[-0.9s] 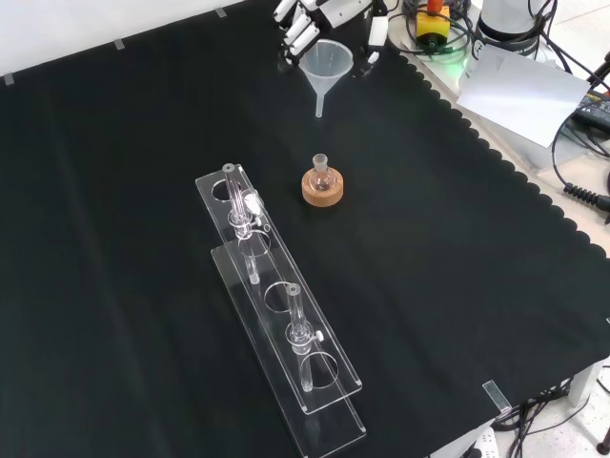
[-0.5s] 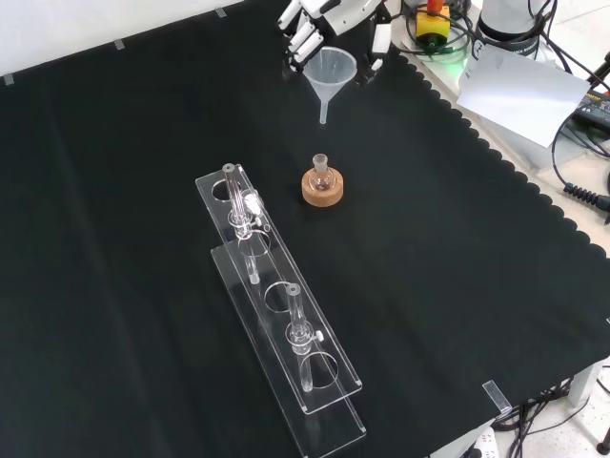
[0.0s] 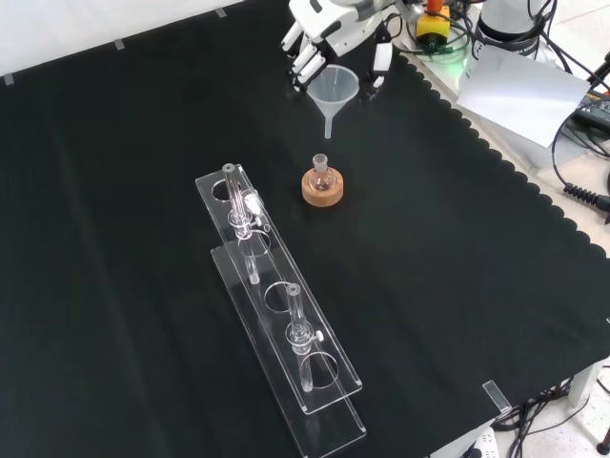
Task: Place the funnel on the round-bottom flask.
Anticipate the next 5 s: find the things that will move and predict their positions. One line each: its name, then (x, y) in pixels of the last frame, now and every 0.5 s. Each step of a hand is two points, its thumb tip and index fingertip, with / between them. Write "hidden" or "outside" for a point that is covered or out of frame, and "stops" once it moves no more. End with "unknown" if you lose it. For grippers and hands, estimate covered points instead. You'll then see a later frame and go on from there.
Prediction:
translucent plastic funnel: (332, 94) (327, 103) (323, 112) (320, 117) (318, 120) (319, 126) (320, 127) (319, 128) (318, 129) stops
white five-fingered robot hand: (364, 100)/(297, 94) (359, 108)/(293, 104) (355, 115)/(289, 114) (351, 121)/(286, 119) (348, 124)/(283, 123) (350, 130)/(285, 130) (350, 131)/(286, 131) (349, 131)/(285, 131) (347, 131)/(284, 132) stops

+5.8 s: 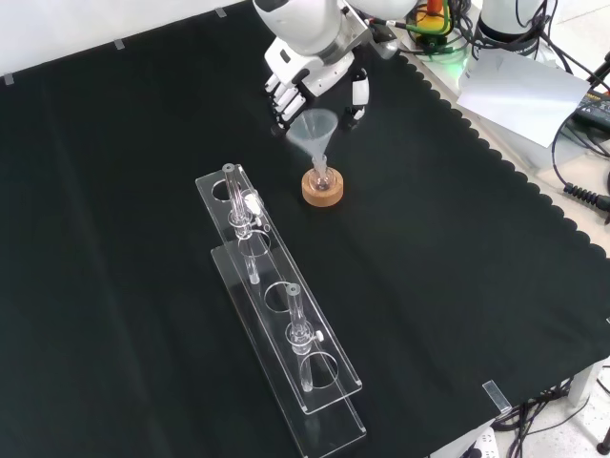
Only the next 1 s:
white five-fingered robot hand: (347, 129)/(278, 135) (350, 123)/(279, 125) (354, 118)/(279, 116)

